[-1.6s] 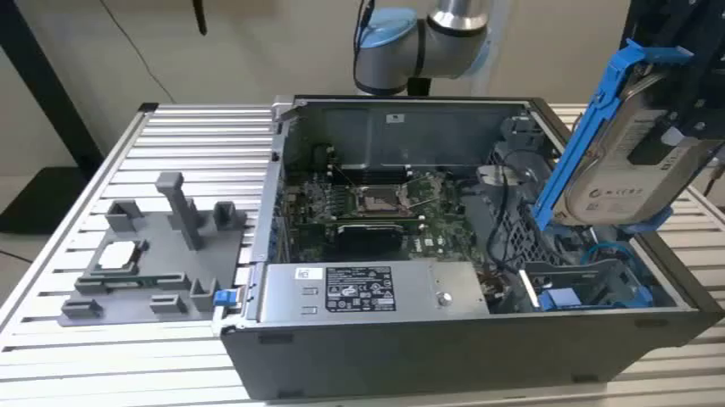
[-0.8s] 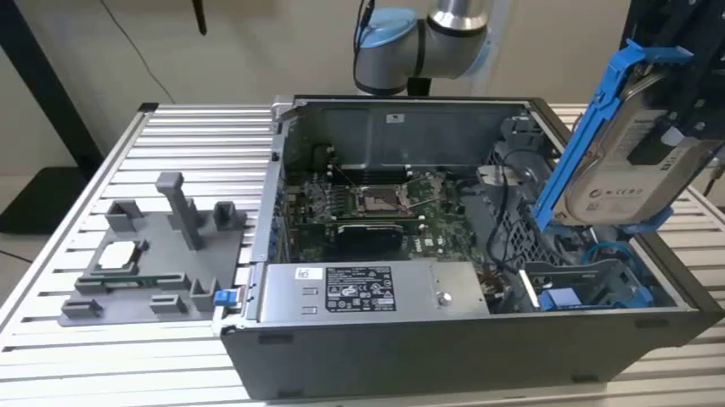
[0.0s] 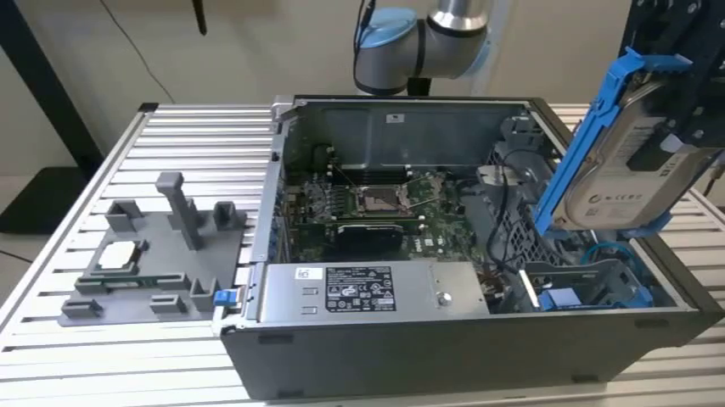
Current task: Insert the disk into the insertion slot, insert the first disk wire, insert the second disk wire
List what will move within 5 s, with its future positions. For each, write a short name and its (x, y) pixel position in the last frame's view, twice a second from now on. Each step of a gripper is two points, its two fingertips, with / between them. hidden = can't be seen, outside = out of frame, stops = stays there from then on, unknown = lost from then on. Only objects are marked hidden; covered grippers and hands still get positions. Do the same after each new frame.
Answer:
hard disk in blue caddy: (626, 154) (627, 162) (630, 169) (634, 176) (634, 176) (634, 176) (634, 176) (634, 176) (634, 176) (633, 179) (631, 184)
gripper: (629, 162)/(629, 162) (630, 169)/(630, 169) (634, 177)/(634, 177) (638, 183)/(638, 183) (638, 184)/(638, 184) (638, 184)/(638, 184) (638, 184)/(638, 184) (638, 184)/(638, 184) (638, 185)/(638, 185) (637, 186)/(637, 186) (634, 190)/(634, 190)

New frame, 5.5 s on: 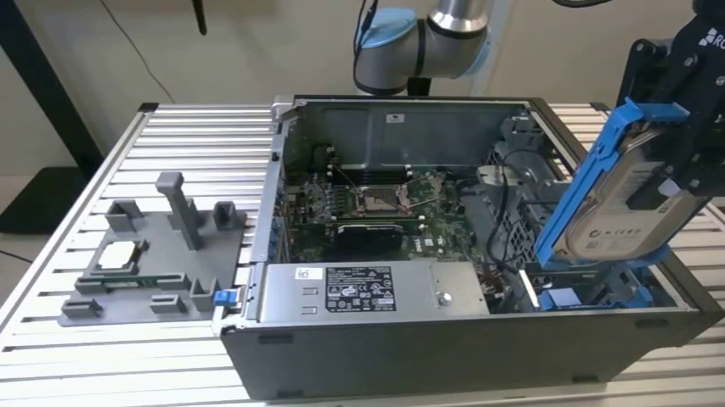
hard disk in blue caddy: (625, 192) (626, 196) (627, 200) (627, 203) (626, 206) (619, 215) (611, 224) (606, 229) (604, 232) (601, 235) (599, 239)
gripper: (629, 197)/(629, 197) (628, 201)/(628, 201) (630, 204)/(630, 204) (631, 207)/(631, 207) (627, 212)/(627, 212) (621, 219)/(621, 219) (615, 225)/(615, 225) (610, 230)/(610, 230) (606, 232)/(606, 232) (602, 235)/(602, 235) (599, 239)/(599, 239)

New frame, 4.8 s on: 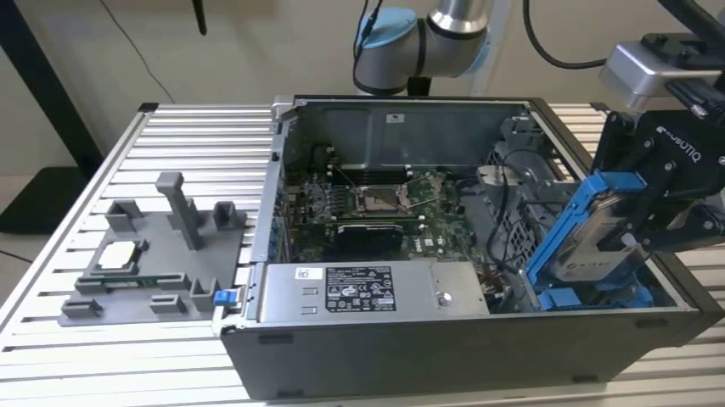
hard disk in blue caddy: (599, 237) (593, 248) (566, 292) (561, 301) stops
gripper: (599, 238)/(599, 238) (587, 201)/(629, 267) (587, 194)/(636, 267) (592, 184)/(642, 258) (581, 172)/(628, 240) (578, 167)/(623, 233) (569, 169)/(612, 234) (564, 167)/(605, 229) (561, 168)/(602, 230) stops

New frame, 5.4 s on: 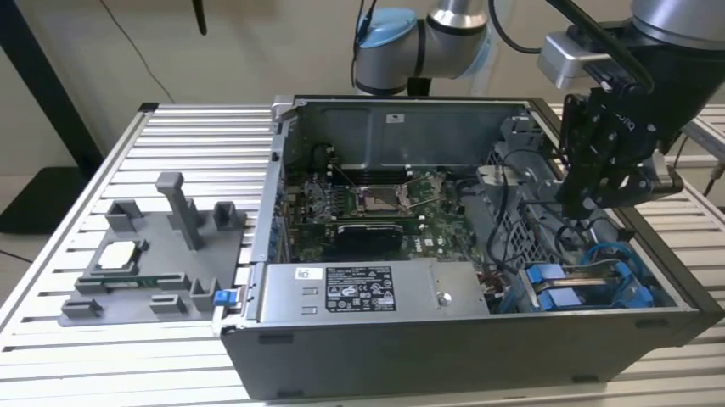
black disk cable: (537, 203) (537, 203) (537, 203) (537, 203) (538, 204) (538, 205) (539, 206) (543, 209) (547, 214) (550, 218) (553, 222)
gripper: (557, 171)/(598, 232) (559, 171)/(602, 232) (573, 208)/(573, 208) (573, 208)/(573, 208) (573, 208)/(573, 208) (574, 210)/(574, 210) (577, 213)/(577, 213) (584, 223)/(584, 223) (592, 234)/(592, 234) (597, 245)/(597, 245) (601, 255)/(601, 255)

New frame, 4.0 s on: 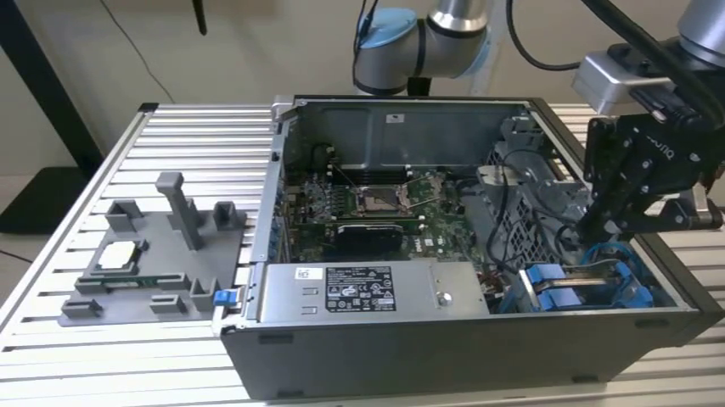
black disk cable: (547, 214) (550, 218) (553, 222) (557, 227) (558, 230) (559, 230) (559, 230) (562, 231) (565, 230) (564, 227) (562, 224)
gripper: (592, 234)/(592, 234) (597, 245)/(597, 245) (601, 255)/(601, 255) (607, 265)/(607, 265) (608, 266)/(608, 266) (608, 266)/(608, 266) (610, 268)/(610, 268) (615, 269)/(615, 269) (619, 268)/(619, 268) (614, 262)/(614, 262) (608, 255)/(608, 255)

